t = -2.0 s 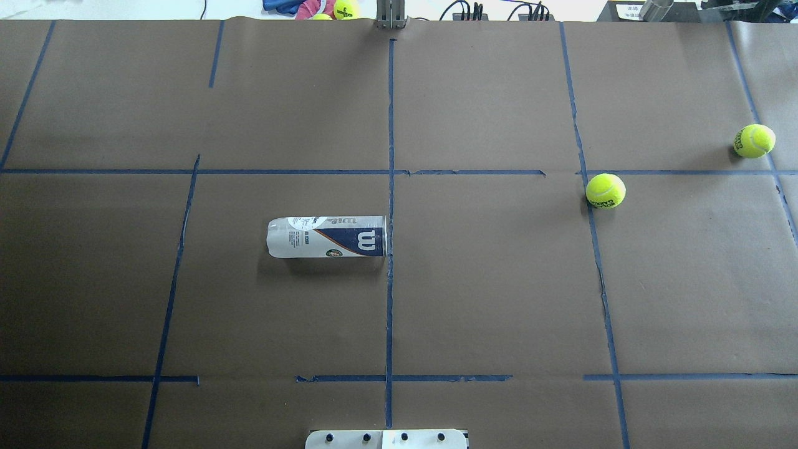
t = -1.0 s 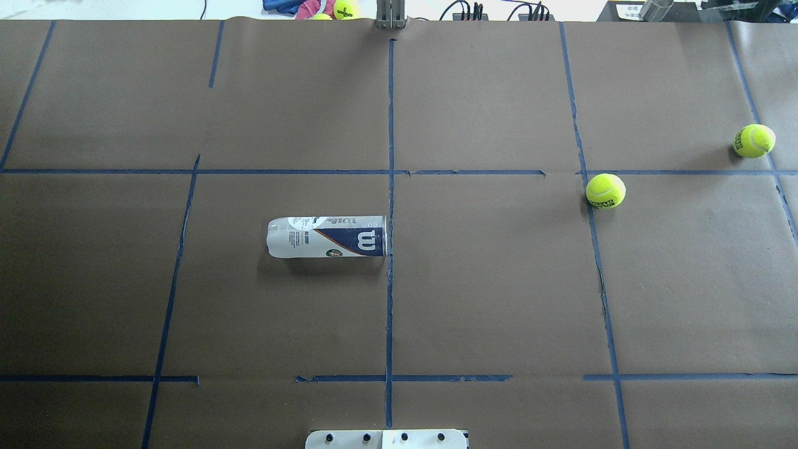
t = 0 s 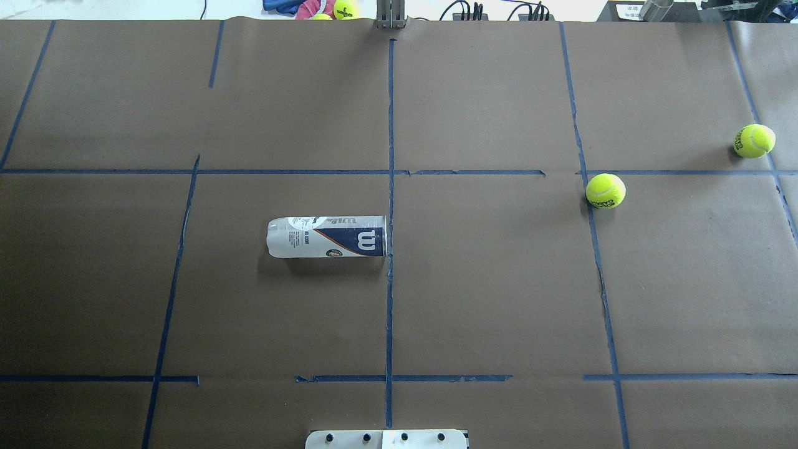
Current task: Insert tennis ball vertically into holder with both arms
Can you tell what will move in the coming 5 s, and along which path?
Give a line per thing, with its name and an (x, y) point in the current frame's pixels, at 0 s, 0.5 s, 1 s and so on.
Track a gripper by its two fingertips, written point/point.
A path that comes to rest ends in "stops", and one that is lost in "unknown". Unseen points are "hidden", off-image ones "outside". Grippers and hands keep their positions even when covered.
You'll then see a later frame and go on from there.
robot's left gripper: outside outside (125, 166)/(157, 197) (264, 188)/(291, 230) (317, 179)/(336, 226) (354, 177)/(363, 224) (360, 199)/(361, 246) (367, 210)/(368, 257) stops

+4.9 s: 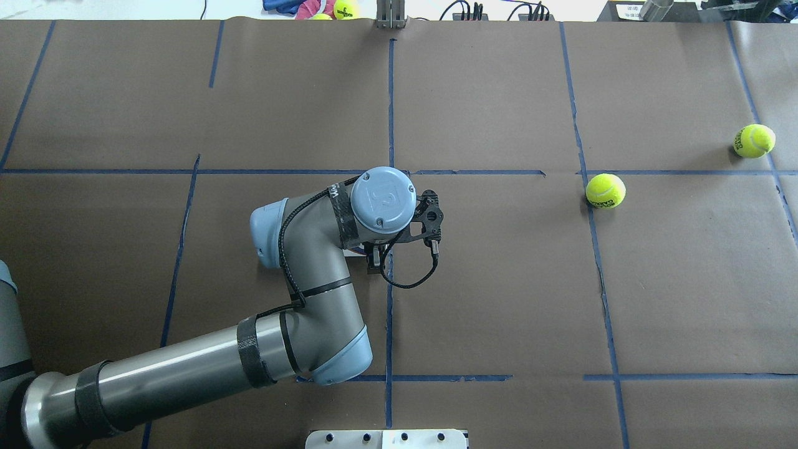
Wilson tennis ball can: (328, 237) (328, 236) (328, 233) (350, 215) (389, 178) (420, 148) (414, 165) (398, 175) (397, 179) stops
robot's left gripper: (368, 213)/(370, 257) (368, 215)/(370, 255) (368, 216)/(369, 253) (384, 200)/(388, 236) (424, 134)/(443, 171) (425, 107)/(456, 138) (409, 131)/(441, 157) (390, 143)/(421, 168) stops
robot's right gripper: outside outside outside outside outside outside outside (726, 88)/(770, 95) (648, 114)/(695, 119) (606, 166)/(653, 163) (591, 187)/(636, 181)

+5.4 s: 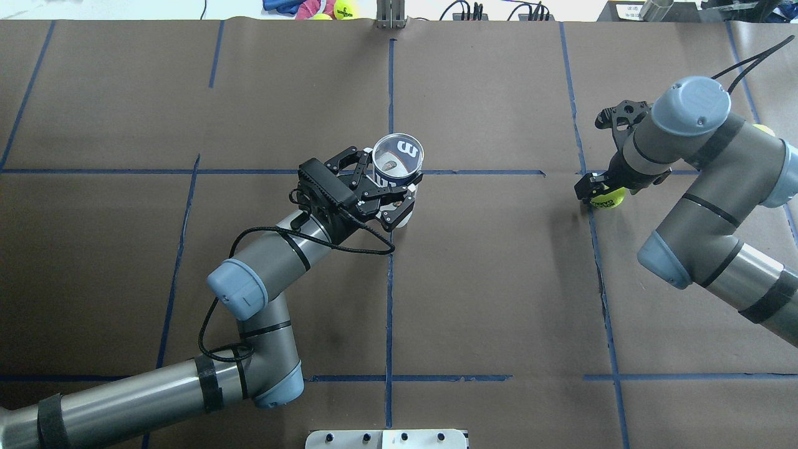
Wilson tennis ball can: (397, 182) (397, 182) (395, 188) (395, 199) (395, 201) (395, 203) stops
yellow Roland Garros tennis ball: (605, 191) (607, 190) (585, 170) (522, 140) (451, 138) (409, 152) (398, 165) (394, 193) (394, 218) stops
robot's left gripper: (389, 148)/(419, 174) (389, 149)/(420, 174) (388, 154)/(419, 180) (388, 166)/(418, 192) (387, 169)/(417, 196) (385, 170)/(416, 197) (384, 171)/(415, 198) (384, 173)/(416, 200) stops
robot's right gripper: (584, 199)/(628, 191) (589, 201)/(623, 192) (566, 182)/(596, 174) (499, 148)/(534, 147) (422, 130)/(461, 138) (378, 158)/(418, 165) (373, 169)/(412, 175) (365, 167)/(410, 174) (363, 165)/(419, 174) (448, 137)/(501, 145) (598, 108)/(648, 105)

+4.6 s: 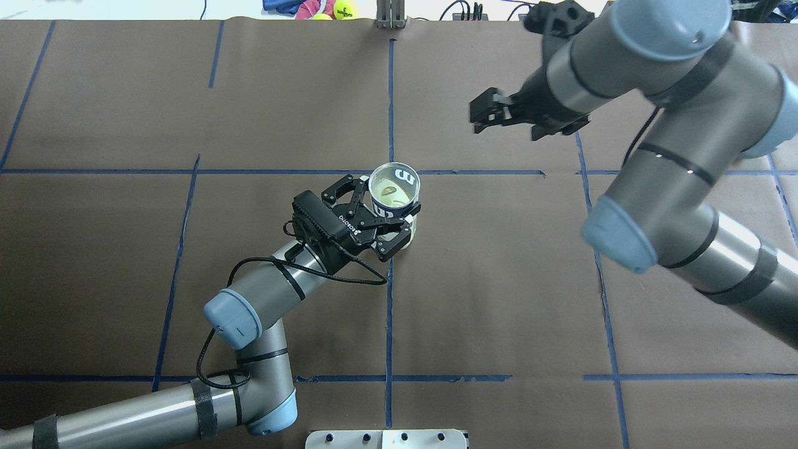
yellow Wilson tennis ball: hidden hidden (753, 141) (753, 141) (753, 140) (752, 136) (751, 133) (718, 98) (613, 96) (484, 113) (454, 139)
robot's right gripper: (476, 129)/(528, 136) (625, 105)/(674, 100) (704, 111)/(748, 99) (726, 128)/(766, 111) (736, 140)/(776, 121) (729, 151)/(767, 132) (731, 145)/(758, 131) (704, 99)/(732, 85) (583, 96)/(613, 94) (447, 104)/(483, 117) (373, 139)/(412, 153)

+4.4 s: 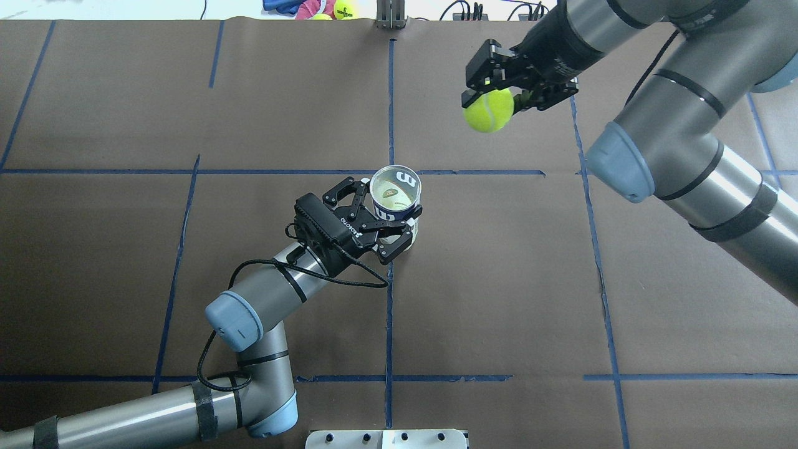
yellow Wilson tennis ball: (489, 110) (458, 135) (428, 161) (397, 187) (397, 196) (398, 203) stops
robot's left gripper: (387, 178)/(419, 207) (387, 178)/(420, 207) (387, 178)/(420, 207) (388, 177)/(421, 207) (387, 177)/(421, 208) (386, 173)/(424, 207) (390, 154)/(431, 190) (357, 118)/(401, 153) (261, 87)/(305, 112) (157, 96)/(199, 115) (63, 98)/(107, 110)
robot's right gripper: (463, 104)/(498, 115) (378, 134)/(416, 148) (381, 161)/(419, 173) (384, 167)/(428, 181) (383, 163)/(430, 178) (417, 115)/(469, 138) (534, 62)/(583, 86) (627, 70)/(674, 85) (693, 69)/(740, 79) (769, 88)/outside (792, 112)/outside

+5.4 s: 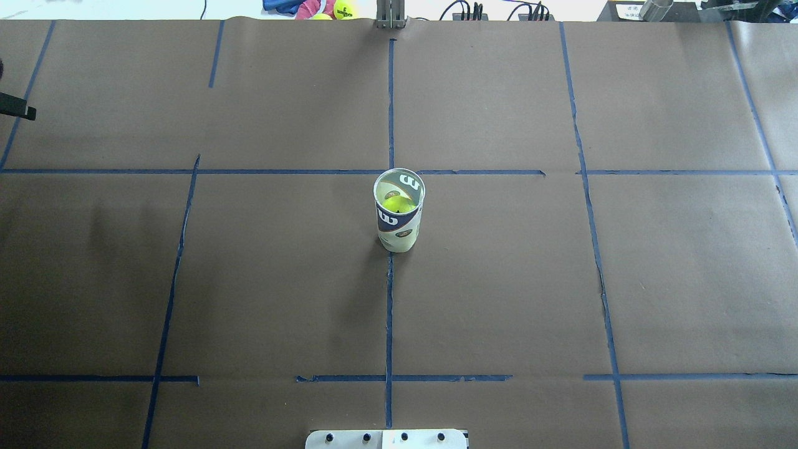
robot's left gripper: outside/(33, 116) outside outside outside outside outside outside outside outside outside outside

